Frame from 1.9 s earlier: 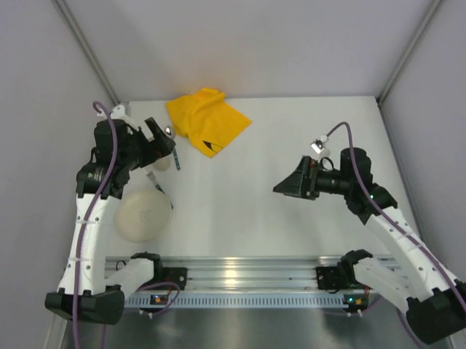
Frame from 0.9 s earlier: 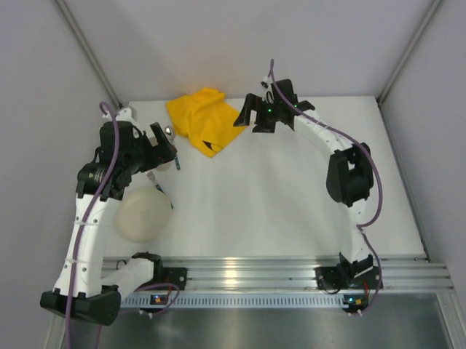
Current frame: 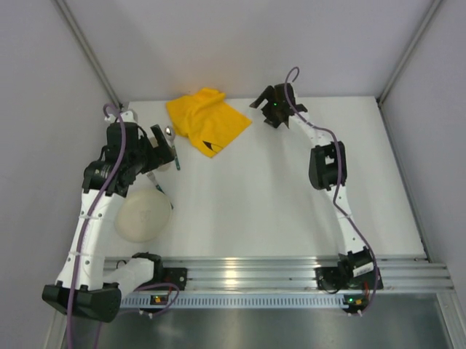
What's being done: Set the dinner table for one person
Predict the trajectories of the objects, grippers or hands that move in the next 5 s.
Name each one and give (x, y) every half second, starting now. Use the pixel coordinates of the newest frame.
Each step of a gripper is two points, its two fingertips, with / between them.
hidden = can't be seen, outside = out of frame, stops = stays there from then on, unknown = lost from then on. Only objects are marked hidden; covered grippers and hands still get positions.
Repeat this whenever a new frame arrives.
yellow cloth placemat: (207, 121) (202, 121) (225, 122) (269, 146) (277, 154) (280, 157) (280, 158) (281, 158) (282, 136) (282, 115) (275, 163)
robot's left gripper: (147, 163)/(173, 152) (143, 168)/(169, 156) (166, 160)/(190, 152) (208, 167)/(230, 163) (222, 174)/(241, 169) (244, 170)/(251, 168) (253, 168)/(253, 168) (239, 169)/(239, 169) (220, 122)/(220, 122) (209, 95)/(209, 95) (200, 164)/(200, 164)
robot's right gripper: (249, 107)/(263, 121) (223, 122)/(229, 127) (262, 123)/(262, 123) (308, 155)/(308, 155) (316, 171)/(316, 171) (316, 178)/(316, 178) (317, 179)/(317, 179) (324, 170)/(324, 170) (349, 130)/(349, 130) (338, 94)/(338, 94) (328, 187)/(328, 187)

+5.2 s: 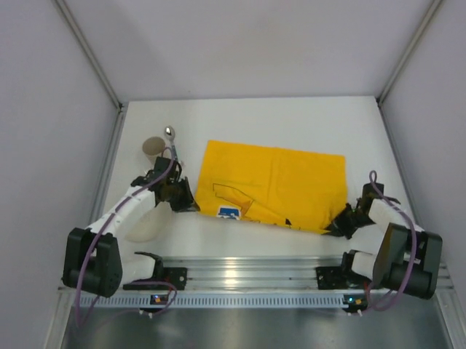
yellow cloth placemat: (272, 188) (276, 193) (278, 195) (278, 194) (278, 190) stops
beige cup: (157, 153) (157, 153) (157, 153) (157, 153) (157, 153) (157, 153) (157, 153) (157, 153) (163, 151) (203, 143) (228, 147)
robot's left gripper: (199, 209)/(199, 209) (203, 211)/(204, 210) (191, 180)/(211, 171) (206, 172)/(226, 164) (206, 173)/(226, 166) (194, 143)/(217, 138) (127, 156)/(149, 143) (137, 163)/(156, 151) (153, 157)/(153, 157) (191, 133)/(192, 133) (214, 146)/(218, 146)
robot's right gripper: (323, 232)/(323, 232) (337, 228)/(338, 229) (348, 186)/(363, 210) (339, 184)/(339, 184) (326, 171)/(326, 171) (328, 173)/(328, 173) (329, 136)/(346, 153) (326, 156)/(345, 172) (319, 155)/(337, 167) (225, 133)/(243, 135) (236, 147)/(237, 147)

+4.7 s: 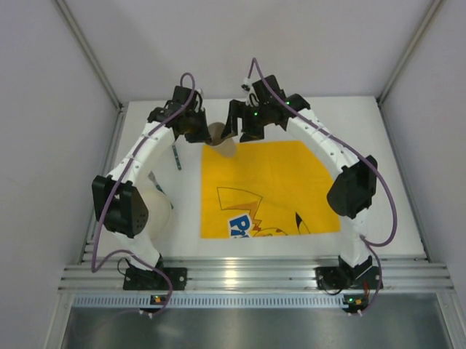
beige cup: (221, 140) (232, 150) (320, 138) (331, 138) stops
cream round plate: (143, 214) (143, 214) (143, 214) (143, 214) (143, 214) (143, 213) (142, 194) (195, 172) (249, 176) (264, 186) (265, 188)
robot's left gripper: (208, 140)/(209, 140) (212, 146)/(226, 144) (163, 174)/(179, 167) (164, 193)/(179, 187) (164, 198)/(177, 193) (165, 205)/(174, 202) (162, 201)/(162, 201) (219, 157)/(219, 157) (284, 186)/(284, 186) (275, 204)/(291, 212) (162, 171)/(184, 164)
robot's right gripper: (222, 138)/(239, 140) (245, 152)/(245, 152) (333, 141)/(333, 141) (344, 140)/(344, 140) (329, 146)/(348, 154) (333, 120)/(358, 130) (337, 123)/(362, 133) (339, 132)/(366, 143) (351, 149)/(380, 161) (354, 157)/(382, 169) (340, 152)/(370, 161)

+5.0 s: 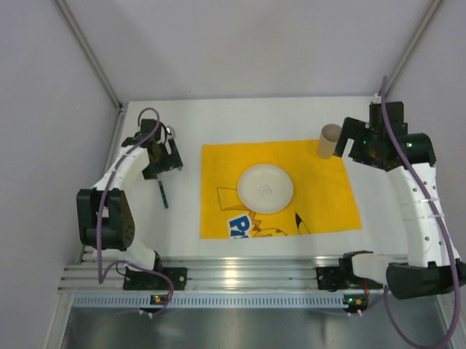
green-handled fork: (160, 183) (162, 184) (172, 181) (217, 175) (219, 185) stops
green-handled spoon: (173, 148) (173, 148) (173, 148) (173, 148) (173, 148) (173, 148) (173, 147) (172, 148) (194, 137) (219, 139) (227, 145)
robot's left gripper: (159, 177)/(180, 169) (163, 192)/(176, 187) (169, 187)/(170, 187) (218, 179)/(218, 179) (219, 190)/(221, 190) (183, 151)/(200, 146) (166, 163)/(181, 158) (175, 159)/(176, 159) (195, 150)/(195, 150) (222, 155)/(223, 155) (227, 161)/(228, 161)
robot's right gripper: (337, 152)/(367, 161) (320, 147)/(349, 153) (322, 143)/(351, 148) (321, 146)/(350, 151) (324, 151)/(354, 157) (327, 151)/(357, 157) (327, 151)/(356, 157) (323, 146)/(352, 151) (247, 133)/(268, 139) (224, 148)/(245, 154) (230, 149)/(250, 154)

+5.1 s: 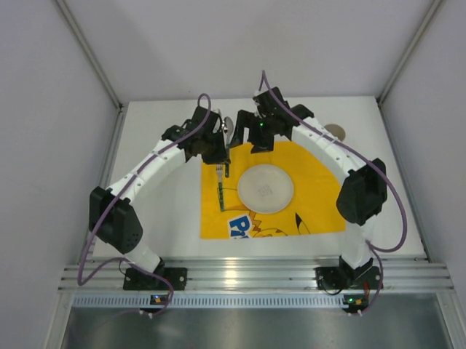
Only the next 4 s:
green-handled spoon: (228, 146) (236, 146) (244, 150) (251, 153) (288, 179) (310, 183) (318, 188) stops
robot's left gripper: (228, 162)/(228, 162) (237, 162)/(237, 161) (243, 164)/(243, 164) (239, 164)/(251, 162) (226, 163)/(249, 162) (213, 164)/(235, 161) (209, 167)/(231, 163) (209, 164)/(232, 160) (186, 146)/(211, 143)
robot's right gripper: (230, 147)/(250, 152) (234, 148)/(247, 151) (239, 152)/(239, 152) (247, 155)/(248, 155) (290, 183)/(291, 183) (307, 182)/(308, 182) (305, 185)/(324, 184) (303, 182)/(327, 181) (328, 139)/(355, 148)

